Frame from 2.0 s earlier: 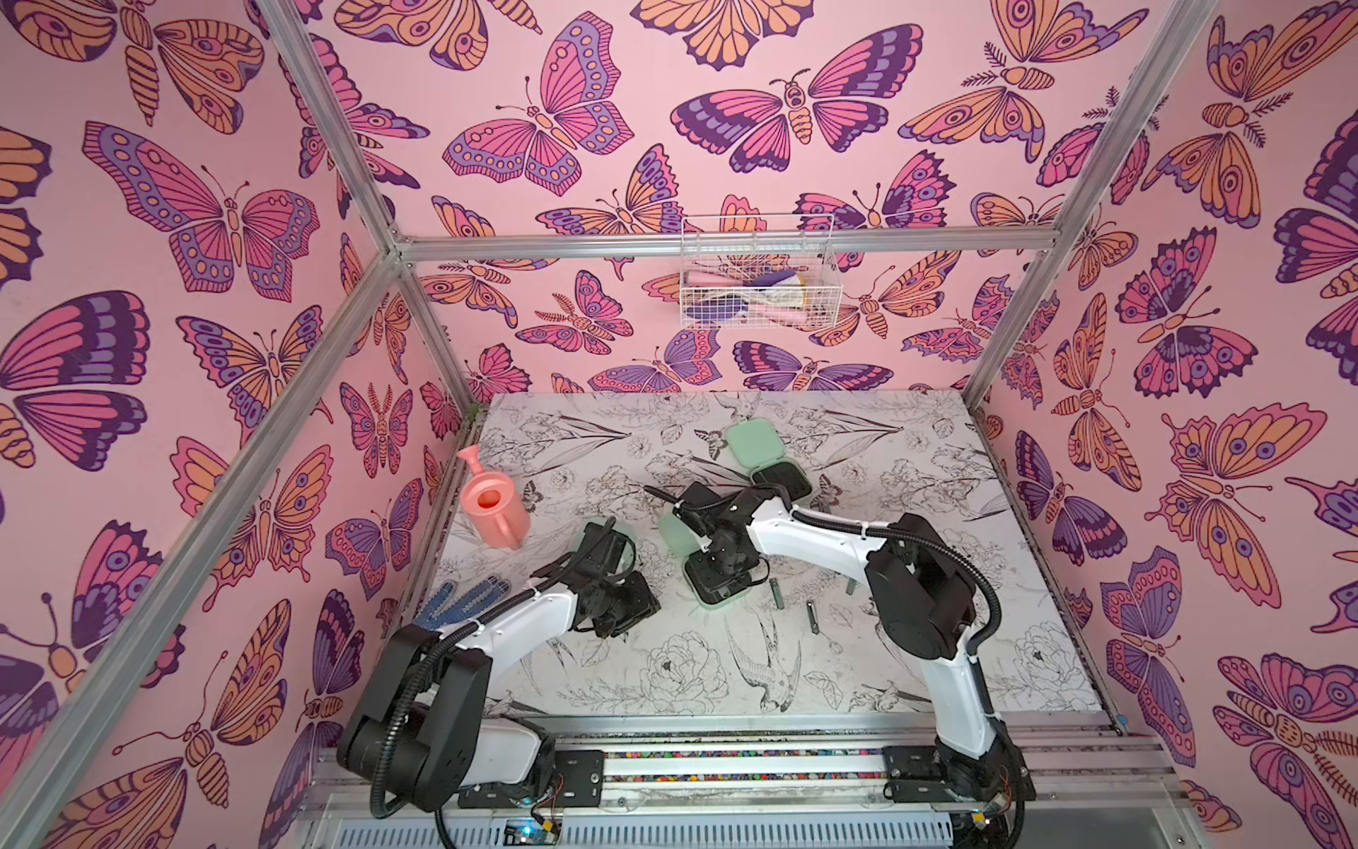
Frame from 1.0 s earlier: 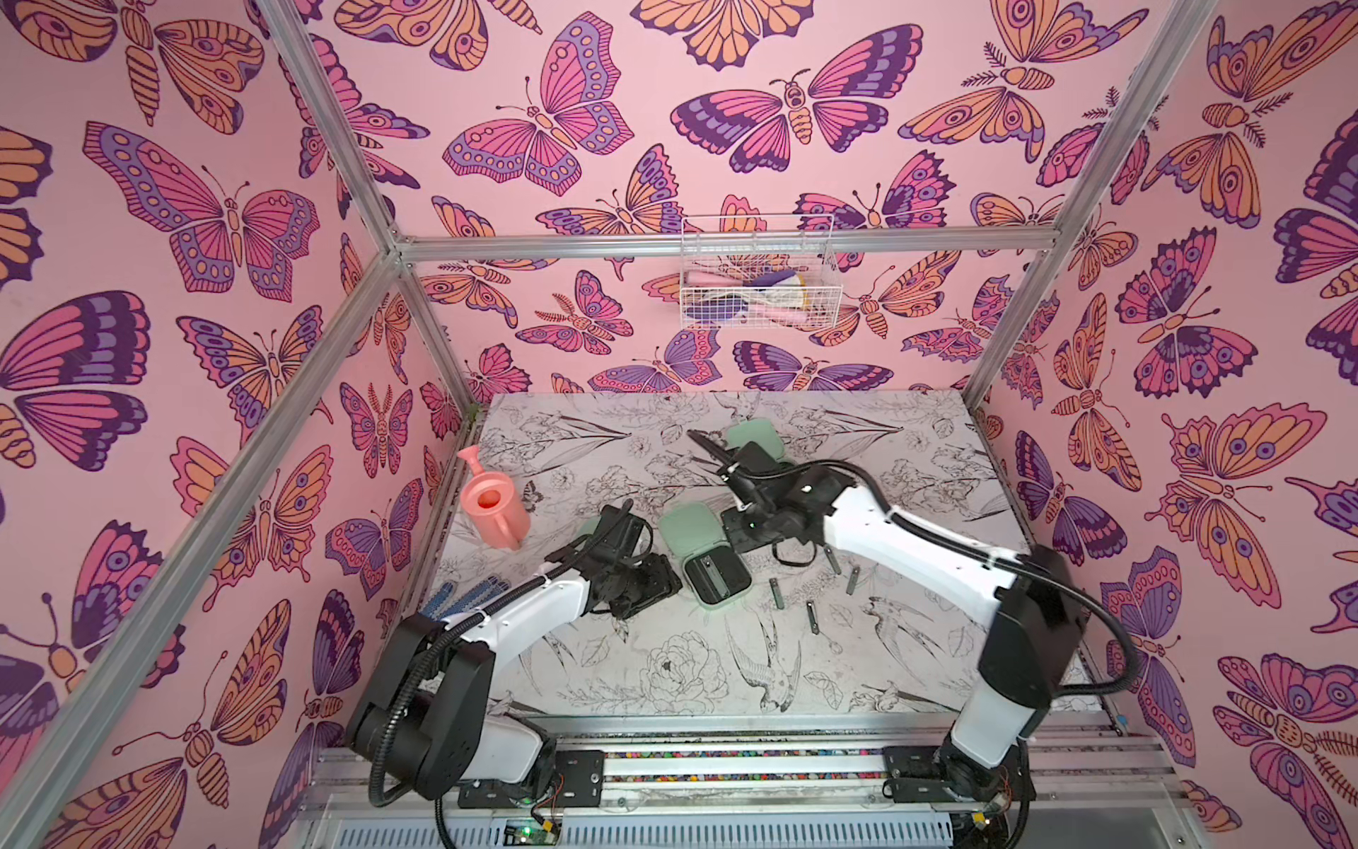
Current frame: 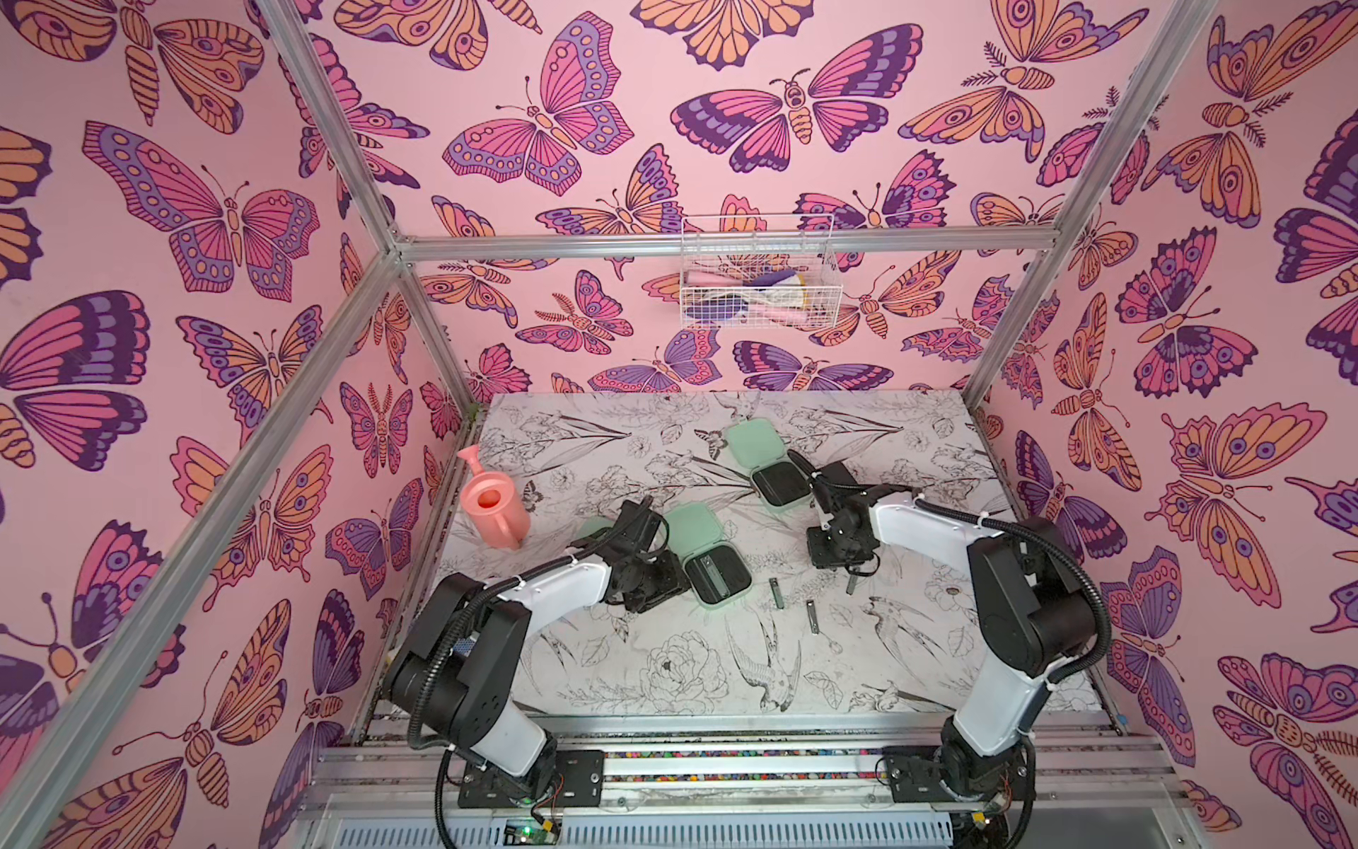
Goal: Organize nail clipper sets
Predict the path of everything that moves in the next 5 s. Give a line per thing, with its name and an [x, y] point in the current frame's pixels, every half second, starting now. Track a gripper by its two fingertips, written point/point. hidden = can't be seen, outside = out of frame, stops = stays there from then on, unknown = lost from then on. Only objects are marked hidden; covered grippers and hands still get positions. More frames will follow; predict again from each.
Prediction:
slim gray nail clipper: [832, 560] [832, 560] [832, 560] [832, 560] [830, 560] [813, 559] [770, 564] [728, 569] stops
robot's right gripper: [816, 560]/[835, 558] [818, 554]/[833, 553] [820, 555]/[831, 554] [820, 556]/[828, 555] [821, 555]/[827, 555] [799, 545]/[804, 544] [728, 564]/[733, 562] [724, 569]/[728, 567] stops

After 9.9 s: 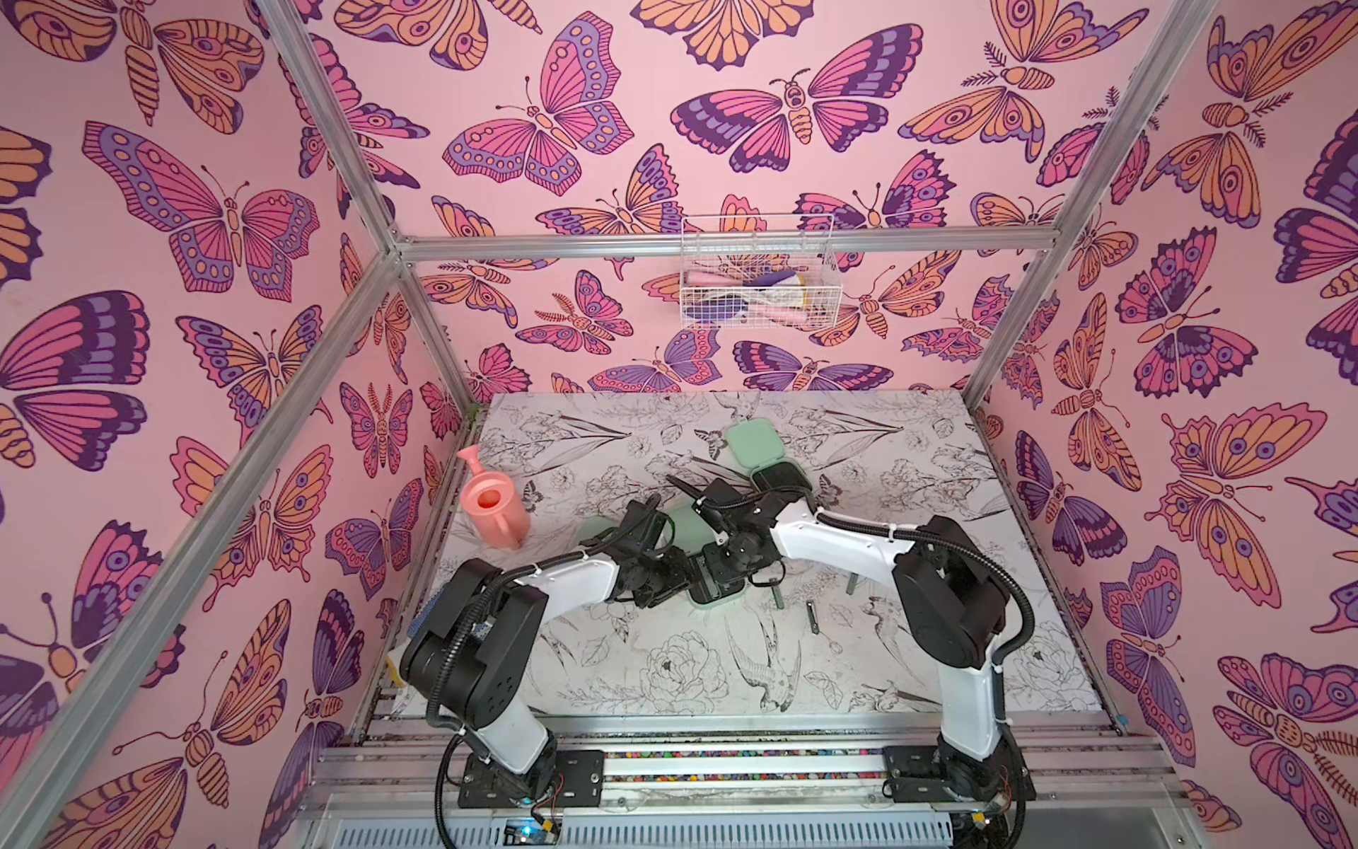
small gray nail tool: [853, 579] [853, 579] [853, 579] [853, 579] [853, 579] [853, 579] [853, 579] [853, 579] [839, 576] [825, 572] [811, 569]
robot's right gripper: [718, 572]/[727, 569] [724, 582]/[729, 580] [722, 585]/[727, 584] [723, 585]/[727, 584] [719, 573]/[729, 570] [783, 546]/[807, 541] [839, 560]/[866, 561] [843, 578]/[865, 583] [844, 578]/[859, 581] [846, 575]/[856, 577] [814, 569]/[821, 568]

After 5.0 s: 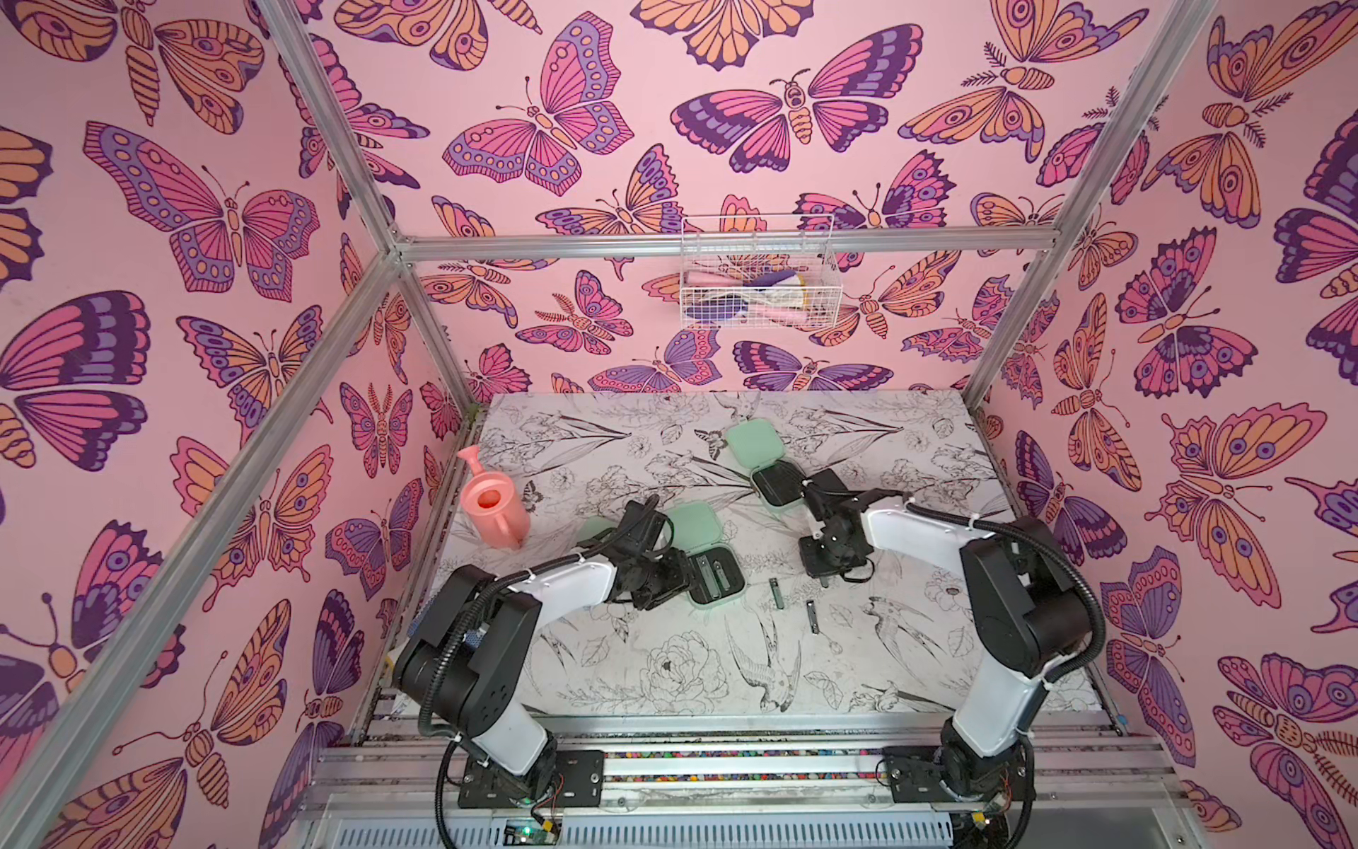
gray-green nail clipper: [777, 592] [777, 592] [777, 592] [777, 592] [777, 592] [773, 588] [755, 573] [745, 572] [734, 571] stops
robot's right gripper: [814, 570]/[821, 568] [798, 569]/[816, 563] [799, 586]/[818, 583] [766, 592]/[783, 589] [766, 591]/[778, 589] [772, 591]/[777, 590] [741, 555]/[746, 553] [727, 569]/[732, 567] stops

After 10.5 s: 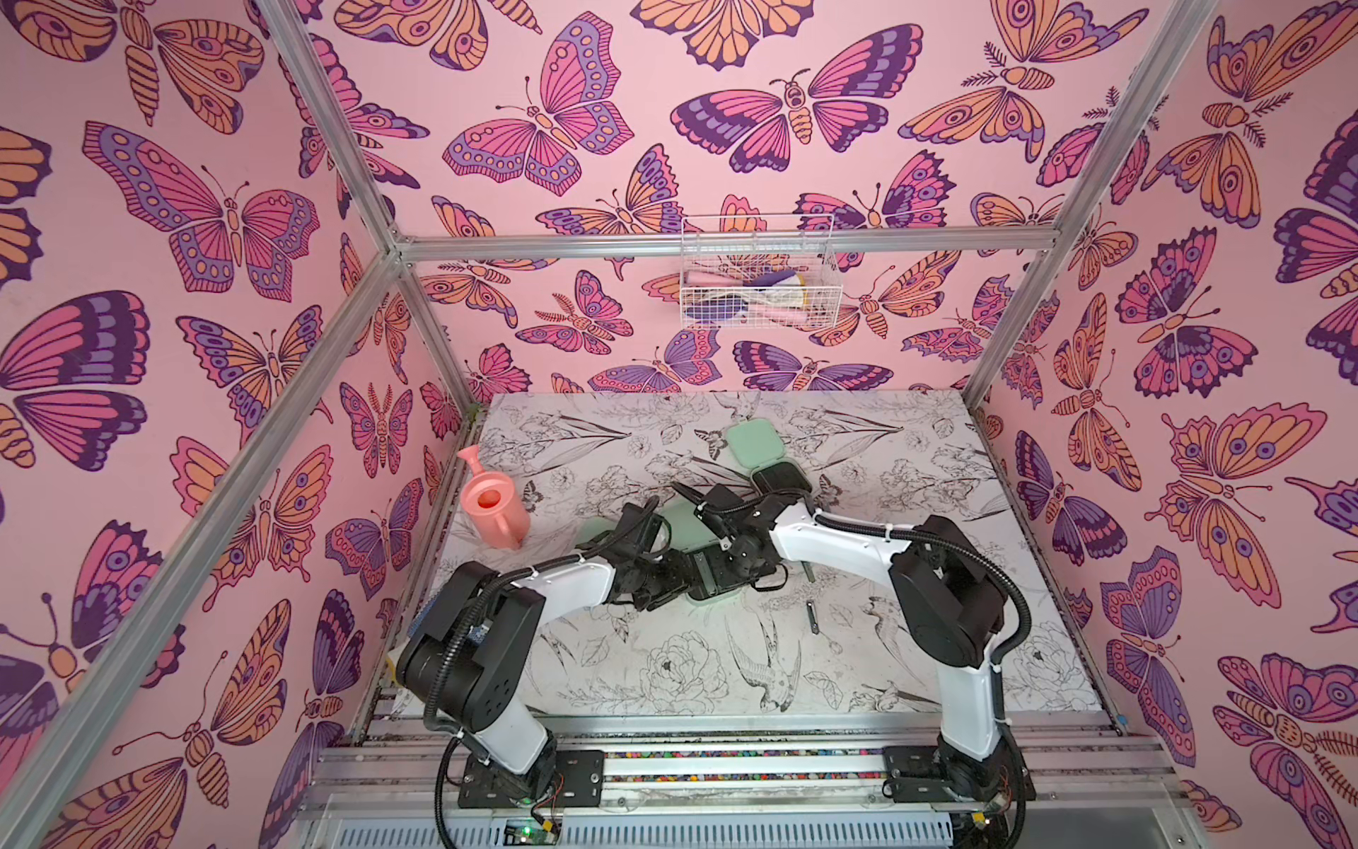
robot's left gripper: [678, 594]/[700, 582] [678, 594]/[700, 582] [678, 594]/[700, 582] [678, 594]/[700, 582] [678, 594]/[700, 582] [678, 594]/[700, 582] [678, 594]/[700, 582] [678, 594]/[700, 582] [677, 594]/[700, 582] [675, 594]/[698, 582] [644, 532]/[665, 520]
robot's right gripper: [728, 580]/[730, 579] [720, 575]/[722, 575] [722, 573]/[724, 573] [721, 575]/[731, 573] [720, 572]/[728, 570] [718, 576]/[726, 573] [717, 579]/[725, 576] [717, 579]/[726, 576] [720, 577]/[726, 576] [716, 576]/[728, 573] [723, 555]/[736, 552]

